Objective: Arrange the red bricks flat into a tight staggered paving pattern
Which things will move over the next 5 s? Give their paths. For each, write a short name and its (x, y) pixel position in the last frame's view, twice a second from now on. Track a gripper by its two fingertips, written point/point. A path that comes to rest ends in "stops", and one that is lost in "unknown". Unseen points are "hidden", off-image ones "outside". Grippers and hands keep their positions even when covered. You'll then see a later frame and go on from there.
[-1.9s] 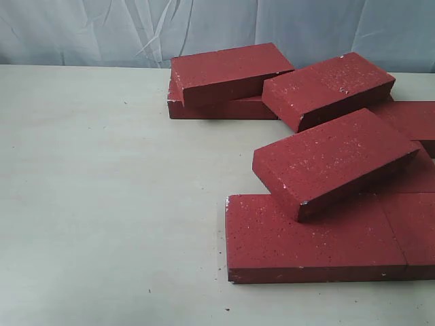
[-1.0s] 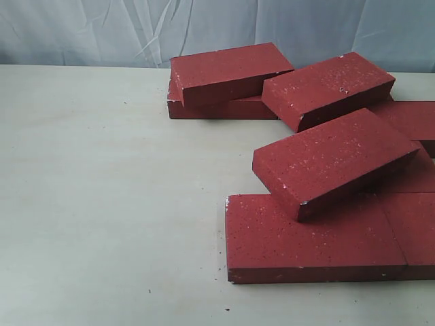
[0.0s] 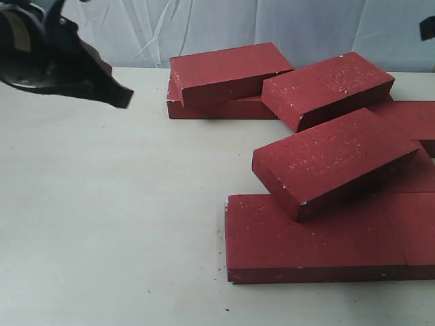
red brick: (335, 163) (335, 163) (335, 163) (336, 162) (340, 161) (341, 162) (341, 161) (330, 155) (263, 126) (194, 121) (156, 141)
robot's left gripper: (108, 72)/(109, 72) (199, 148)/(199, 148) (242, 176)/(243, 177) (266, 184)/(266, 185) (271, 182)/(271, 183) (260, 155)/(260, 155) (270, 183)/(271, 183) (273, 180)/(273, 180) (212, 112)/(212, 113) (107, 122)/(108, 123) (93, 150)/(93, 150)
robot's right gripper: outside (433, 91)/(433, 91) (424, 115)/(424, 115) (407, 133)/(407, 133) (402, 133)/(402, 133) (414, 91)/(414, 91) (404, 138)/(404, 138) (397, 131)/(397, 131) (364, 95)/(364, 95) (262, 103)/(262, 103) (227, 147)/(227, 147)

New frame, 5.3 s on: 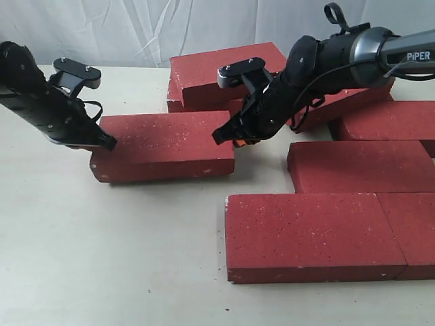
red brick: (328, 90) (328, 90) (328, 90) (328, 90) (328, 90) (333, 94) (339, 99) (341, 100) (341, 100) (351, 96) (359, 94)
robot's left gripper: (95, 145)/(96, 145) (78, 137)/(78, 137) (90, 137)/(90, 138) (60, 144)/(60, 144) (61, 139)/(61, 139) (61, 136)/(61, 136) (61, 135)/(61, 135) stops
robot's right gripper: (235, 143)/(235, 143) (274, 141)/(274, 141) (347, 69)/(347, 69) (259, 69)/(259, 69) (299, 24)/(299, 24) (306, 64)/(306, 64) (350, 51)/(350, 51) (268, 115)/(268, 115) (278, 130)/(278, 130) (306, 124)/(306, 124) (347, 120)/(347, 120)

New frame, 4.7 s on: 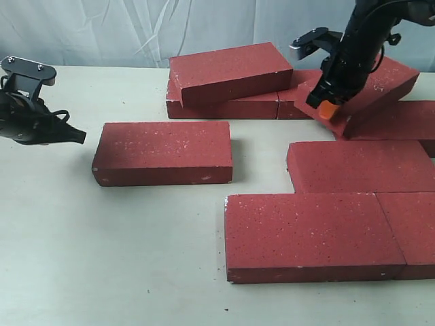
red brick: (165, 153) (165, 153) (165, 153) (165, 152) (164, 151) (164, 150) (180, 138) (191, 132) (195, 132) (197, 132) (200, 131)
robot's left gripper: (61, 132)/(61, 133) (61, 135)/(62, 135) (65, 150)/(66, 150) (85, 153)/(85, 153) (93, 150)/(93, 150) (98, 151)/(99, 151) (125, 129)/(125, 129) (132, 120)/(132, 120) (136, 123)/(136, 123) (121, 119)/(122, 119) (140, 124)/(140, 124)
robot's right gripper: (322, 117)/(322, 117) (346, 97)/(346, 97) (326, 106)/(326, 106) (208, 166)/(208, 166) (195, 189)/(195, 189) (199, 171)/(199, 171) (202, 162)/(202, 162) (204, 153)/(204, 153) (214, 155)/(214, 155) (220, 157)/(220, 157) (219, 152)/(219, 152)

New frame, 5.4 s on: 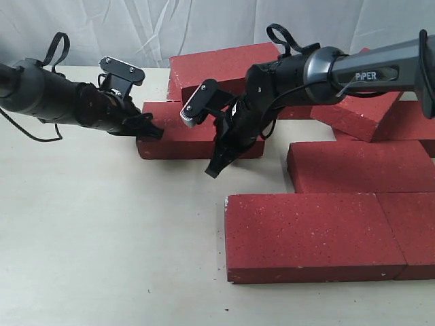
red brick: (202, 130) (215, 129) (220, 131) (225, 131) (230, 131) (234, 130) (246, 130) (255, 130) (263, 131) (270, 131) (278, 130)
robot's left gripper: (142, 124)/(142, 124) (155, 122)/(155, 123) (157, 127)/(157, 127) (145, 120)/(145, 120) (160, 134)/(160, 134) (170, 135)/(171, 136) (185, 137)/(185, 137) (194, 138)/(194, 138) (201, 139)/(201, 139) (207, 137)/(207, 137) (219, 138)/(220, 138)
robot's right gripper: (224, 154)/(224, 154) (236, 154)/(236, 154) (247, 152)/(247, 152) (282, 140)/(282, 140) (299, 129)/(299, 129) (282, 136)/(282, 136) (276, 135)/(276, 135) (269, 149)/(269, 149) (267, 136)/(267, 136) (304, 120)/(304, 120) (306, 114)/(306, 114)

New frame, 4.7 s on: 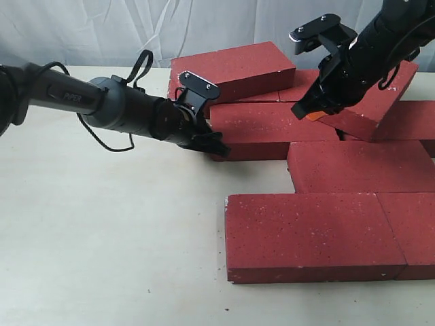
red brick: (273, 131) (282, 130) stops
red brick: (232, 74) (232, 74) (232, 74) (232, 74) (232, 74) (232, 74) (232, 74) (232, 74) (232, 74) (234, 73) (238, 66)
robot's left gripper: (211, 139)/(211, 139) (221, 138)/(222, 138) (219, 141)/(220, 141) (202, 138)/(202, 138) (178, 99)/(178, 99) (133, 73)/(134, 73) (168, 84)/(168, 84) (178, 85)/(178, 85) (176, 85)/(176, 85) (178, 81)/(178, 81) (181, 68)/(182, 68)
robot's right gripper: (308, 116)/(308, 116) (306, 113)/(306, 113) (305, 111)/(305, 111) (303, 106)/(303, 106) (294, 75)/(294, 75) (303, 37)/(303, 37) (295, 54)/(295, 54) (292, 62)/(292, 62) (297, 36)/(297, 36) (289, 66)/(289, 66) (294, 55)/(294, 55)

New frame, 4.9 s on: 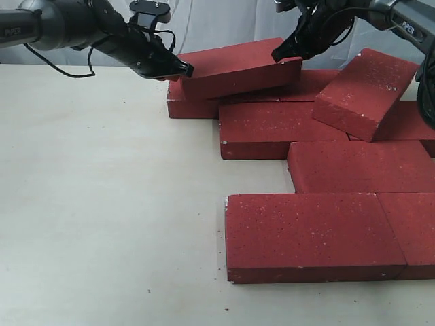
red brick: (238, 68) (236, 57) (205, 74) (175, 110) (150, 138) (141, 153) (142, 173) stops
robot's left gripper: (182, 75)/(182, 75) (173, 51)/(173, 51) (137, 70)/(137, 70) (106, 96)/(106, 96) (80, 136)/(80, 136) (66, 150)/(67, 151) (58, 159)/(58, 159) (47, 137)/(47, 137) (52, 157)/(52, 157) (65, 167)/(65, 167) (78, 166)/(79, 166)
robot's right gripper: (292, 60)/(292, 60) (297, 46)/(297, 46) (273, 76)/(273, 76) (248, 123)/(248, 123) (221, 150)/(221, 150) (216, 157)/(216, 157) (225, 148)/(225, 148) (261, 141)/(261, 141) (239, 139)/(239, 139) (228, 161)/(228, 161) (226, 164)/(226, 164)

